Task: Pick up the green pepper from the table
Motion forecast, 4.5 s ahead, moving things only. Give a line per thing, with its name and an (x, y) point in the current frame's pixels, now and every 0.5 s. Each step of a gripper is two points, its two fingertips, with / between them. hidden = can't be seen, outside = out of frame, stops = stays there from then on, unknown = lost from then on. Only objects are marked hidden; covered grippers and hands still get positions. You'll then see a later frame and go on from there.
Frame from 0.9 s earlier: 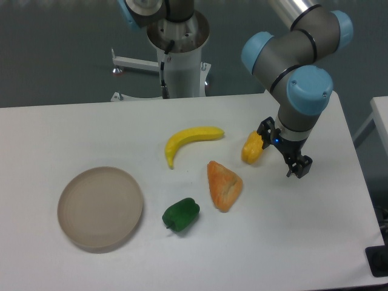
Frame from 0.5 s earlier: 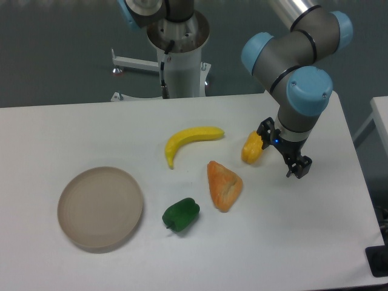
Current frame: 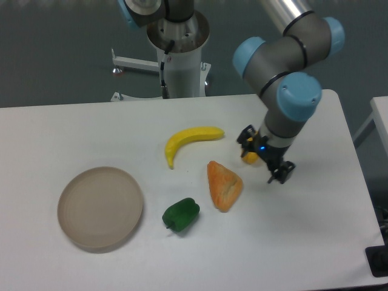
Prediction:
green pepper: (181, 215) (181, 215) (181, 215) (181, 215) (181, 215) (180, 215) (194, 210) (224, 194) (263, 166) (278, 152)
gripper: (269, 177)/(243, 154) (222, 194)/(195, 172) (204, 204)/(179, 182) (197, 208)/(172, 186) (194, 217)/(169, 195) (192, 222)/(168, 200) (183, 213)/(181, 211) (225, 196)/(222, 194) (262, 160)/(260, 159) (279, 150)/(277, 148)

